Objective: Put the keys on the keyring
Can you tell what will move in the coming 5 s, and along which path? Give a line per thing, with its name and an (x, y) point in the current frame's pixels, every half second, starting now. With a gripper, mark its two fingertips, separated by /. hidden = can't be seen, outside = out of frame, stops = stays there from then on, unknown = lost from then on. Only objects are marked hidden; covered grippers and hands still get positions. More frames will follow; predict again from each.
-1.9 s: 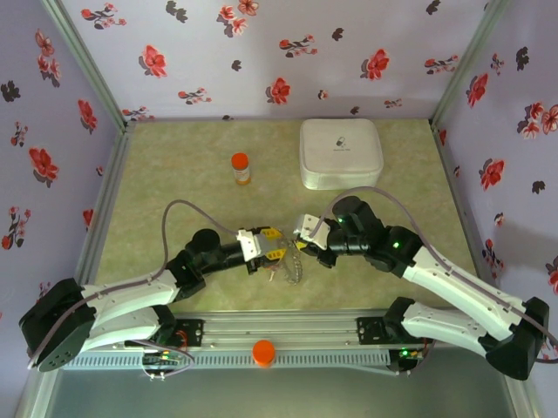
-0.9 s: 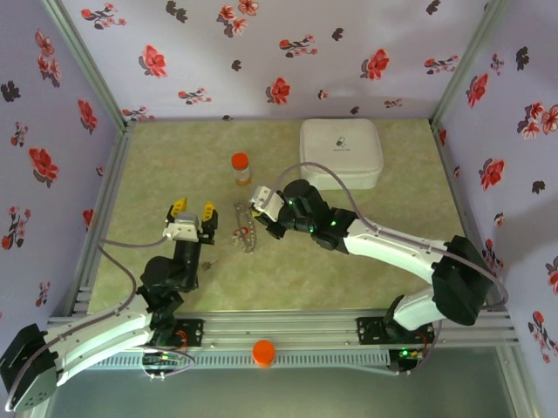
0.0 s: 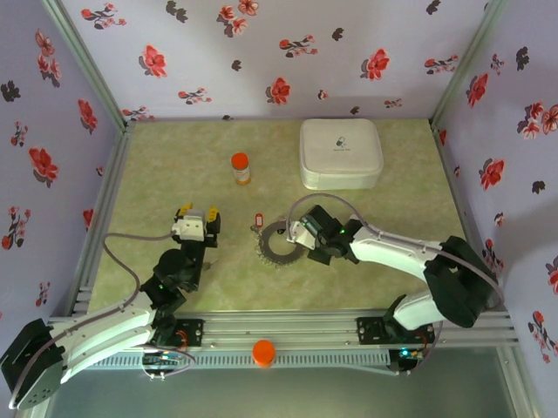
robot's left gripper: (193, 204)/(211, 206) (194, 205)/(213, 207) (201, 211)/(219, 212) (211, 215)/(227, 218) (212, 216)/(228, 218) (213, 215)/(229, 217) (214, 215)/(230, 217) (217, 215)/(233, 218) (220, 214)/(236, 217) stops
robot's right gripper: (316, 244)/(316, 244) (314, 243)/(318, 234) (286, 245)/(290, 244) (282, 261)/(287, 261) (279, 262)/(284, 262) (278, 264)/(283, 264) (280, 265)/(280, 265) (298, 264)/(298, 264) (286, 263)/(292, 266) (282, 266)/(287, 268) (281, 267)/(286, 269)

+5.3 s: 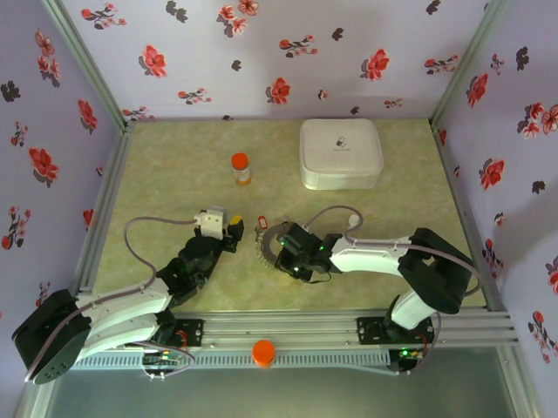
large metal keyring disc: (282, 246) (282, 246) (286, 248) (285, 250) (285, 251) (286, 246) (289, 236) (292, 226) (286, 237) (277, 254) (275, 250)
key with red tag: (262, 226) (262, 226) (264, 230) (263, 232) (263, 235) (267, 237) (275, 237) (283, 238) (278, 261) (271, 289) (277, 279)
key with black tag: (285, 224) (285, 224) (283, 224) hidden hidden hidden hidden (289, 212) (285, 238) (279, 271) hidden
robot's left gripper: (222, 211)/(238, 214) (222, 211)/(238, 214) (221, 211)/(238, 214) (221, 211)/(237, 215) (220, 211)/(236, 215) (218, 211)/(235, 214) (221, 209)/(236, 214) (237, 197)/(248, 207) (257, 219)/(263, 231) (269, 228)/(271, 239) (272, 234)/(272, 240)
robot's right gripper: (280, 266)/(284, 269) (279, 265)/(282, 266) (292, 267)/(292, 267) (291, 271)/(291, 271) (289, 275)/(292, 275) (289, 274)/(289, 274) (290, 241)/(290, 240) (296, 214)/(297, 214) (283, 221)/(283, 221) (279, 229)/(279, 229) (274, 237)/(274, 237)

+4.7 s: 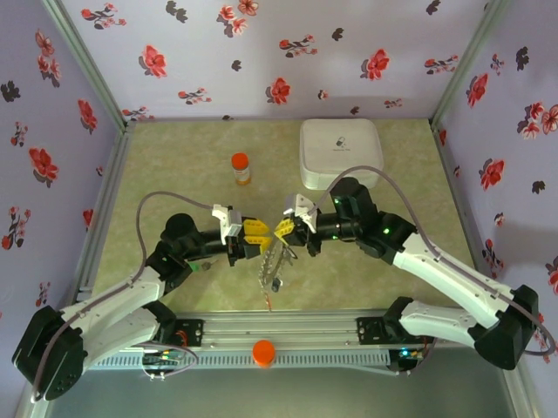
large metal keyring disc: (273, 261) (276, 255) (277, 258) (277, 253) (280, 260) (280, 259) (259, 244) (210, 215) (182, 213) (175, 216) (176, 218)
key with red tag: (268, 300) (280, 287) (283, 291) (282, 284) (284, 290) (283, 290) (267, 271) (228, 229) (202, 222) (196, 226) (198, 227)
key with black tag: (276, 284) hidden (279, 273) (272, 263) (272, 270) (272, 267) (272, 266) hidden (182, 239) hidden hidden
robot's left gripper: (270, 230)/(271, 239) (273, 238)/(273, 239) (274, 239)/(274, 241) (273, 238)/(273, 238) (277, 246)/(277, 246) (278, 247)/(278, 247) (262, 224)/(262, 224) (199, 199)/(199, 199) (162, 207)/(162, 207) stops
robot's right gripper: (276, 233)/(277, 233) (274, 237)/(274, 237) (272, 238)/(273, 237) (281, 243)/(285, 226) (286, 251)/(288, 238) (281, 255)/(282, 244) (286, 238)/(293, 221) (266, 246)/(271, 234) (214, 269)/(220, 258) (201, 274)/(206, 261) (195, 268)/(198, 260)

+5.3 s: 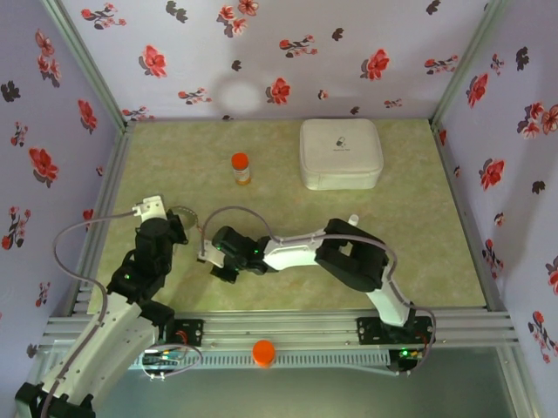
large metal keyring disc: (179, 219) (198, 215) (232, 228) (246, 233) (249, 235) (252, 236) (255, 236) stops
key with red tag: (200, 229) (219, 229) (248, 254) (259, 260) (261, 260) (265, 264) stops
key with black tag: (184, 240) (196, 240) hidden hidden (243, 243) (249, 244) stops
robot's left gripper: (164, 209)/(164, 209) (184, 204)/(184, 204) (226, 212)/(226, 212) (238, 221)/(238, 221) (242, 221)/(242, 221) (247, 222)/(247, 222) stops
robot's right gripper: (214, 270)/(215, 268) (265, 279)/(266, 278) (290, 267)/(290, 267) (304, 260)/(310, 258) (310, 254)/(321, 255) (311, 264)/(318, 270) (306, 266)/(313, 273) (304, 267)/(309, 271) (306, 267)/(313, 273) (310, 267)/(313, 270) (322, 266)/(322, 266)

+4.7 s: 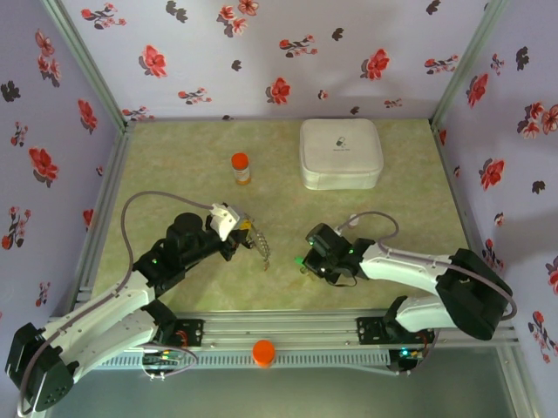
large metal keyring disc: (256, 238) (257, 238) (257, 238) (257, 238) (257, 238) (257, 238) (257, 237) (271, 251) (271, 254) (276, 254) (276, 254)
key with red tag: (266, 266) (266, 266) (267, 266) (267, 266) (268, 266) (267, 265) (268, 264) (281, 281) (276, 282) (282, 284) (285, 284)
key with black tag: (249, 244) (250, 244) (250, 244) (250, 244) (250, 244) (247, 245) (248, 245) (259, 256) (263, 261) stops
key with green tag: (303, 266) (314, 270) (315, 268) (313, 267) (312, 267) (313, 263) (306, 239) (291, 239) (286, 237) (281, 239) (277, 239)
robot's left gripper: (251, 224)/(251, 224) (251, 224)/(251, 224) (251, 224)/(251, 224) (251, 224)/(251, 224) (251, 224)/(251, 224) (251, 224)/(251, 224) (252, 223)/(252, 223) (266, 237)/(266, 237) (269, 240)/(269, 240) stops
robot's right gripper: (311, 265)/(311, 266) (321, 263)/(321, 263) (316, 267)/(318, 267) (312, 266)/(315, 267) (312, 267)/(314, 267) (312, 259)/(312, 259) (305, 234)/(305, 234) (290, 232)/(290, 232) (287, 234)/(287, 233) (283, 235)/(283, 235) (280, 235)/(280, 235)

